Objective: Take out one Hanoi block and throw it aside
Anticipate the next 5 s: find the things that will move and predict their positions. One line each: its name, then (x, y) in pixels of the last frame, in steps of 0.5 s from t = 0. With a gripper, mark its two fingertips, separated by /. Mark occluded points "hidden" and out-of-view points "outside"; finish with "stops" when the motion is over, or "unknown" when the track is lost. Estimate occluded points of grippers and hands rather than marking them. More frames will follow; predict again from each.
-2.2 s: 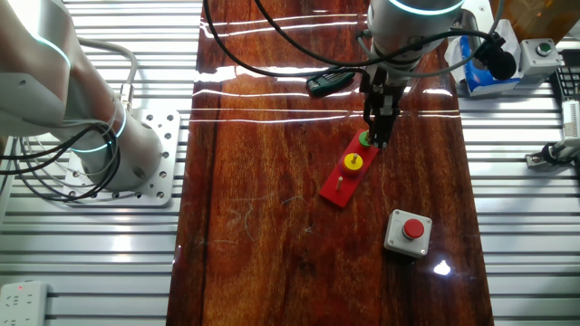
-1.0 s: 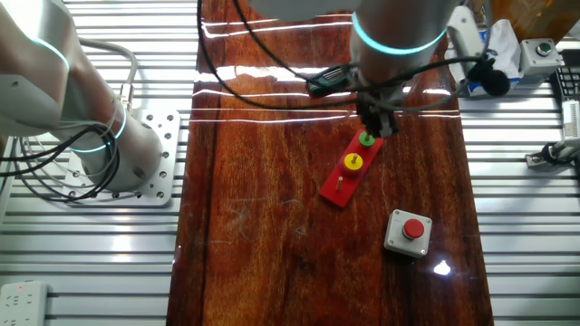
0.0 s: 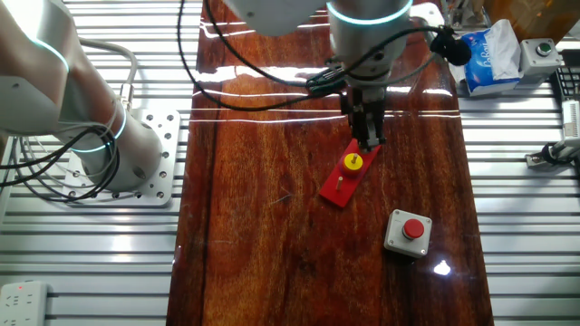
gripper: (364, 149)/(364, 151) (361, 147)/(363, 162) (359, 150)/(361, 166) (360, 152)/(363, 169) (360, 150)/(364, 174) (360, 152)/(363, 174) (360, 159)/(361, 168) (361, 154)/(363, 174) (360, 151)/(363, 173) (361, 162)/(363, 170) (360, 155)/(362, 172)

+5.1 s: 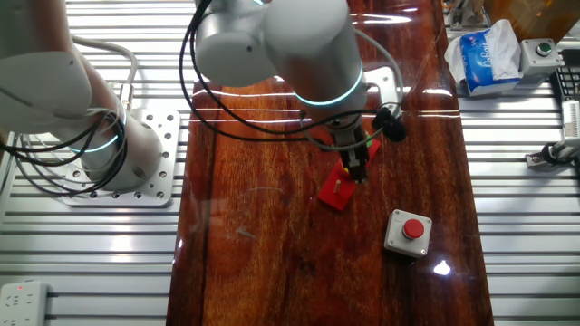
yellow Hanoi disc: (352, 166) (352, 166) (349, 174) (347, 180) stops
red Hanoi base with pegs: (349, 171) (349, 171) (347, 181) (345, 188) stops
gripper: (358, 149)/(362, 170) (358, 135)/(365, 167) (355, 156)/(363, 182) (350, 176)/(356, 201) (345, 157)/(350, 185) (352, 163)/(357, 190) stops

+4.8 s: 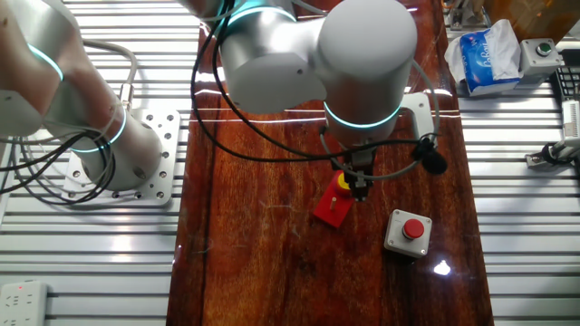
gripper: (355, 164)/(358, 191) (354, 165)/(357, 192) (355, 167)/(357, 190) (355, 171)/(357, 187) (357, 179)/(357, 179) (357, 177)/(357, 178) (358, 160)/(364, 183) (364, 151)/(375, 193) (362, 148)/(378, 195) (365, 160)/(372, 187) (361, 173)/(362, 178)

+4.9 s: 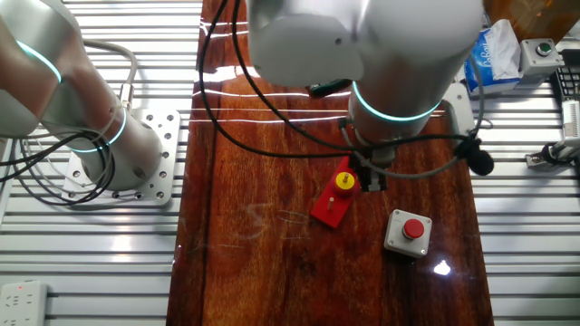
gripper: (362, 171)/(363, 181) (356, 177)/(356, 177) (353, 176)/(353, 176) (347, 174)/(347, 174) (347, 174)/(347, 178) (347, 169)/(349, 189) (345, 160)/(349, 200) (345, 161)/(349, 201) (346, 170)/(348, 197) (345, 170)/(347, 197) (346, 175)/(348, 194)

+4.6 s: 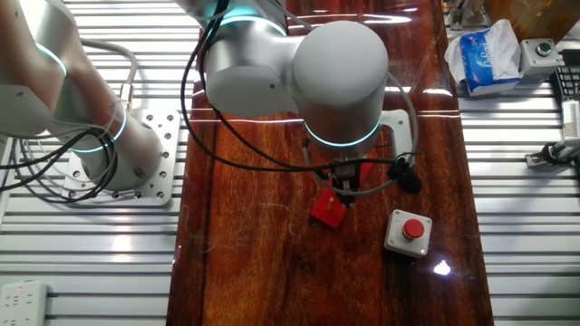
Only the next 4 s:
gripper: (345, 170)/(347, 196) (346, 175)/(347, 193) (346, 177)/(347, 191) (346, 170)/(348, 185) (343, 165)/(343, 181) (316, 167)/(315, 183) stops

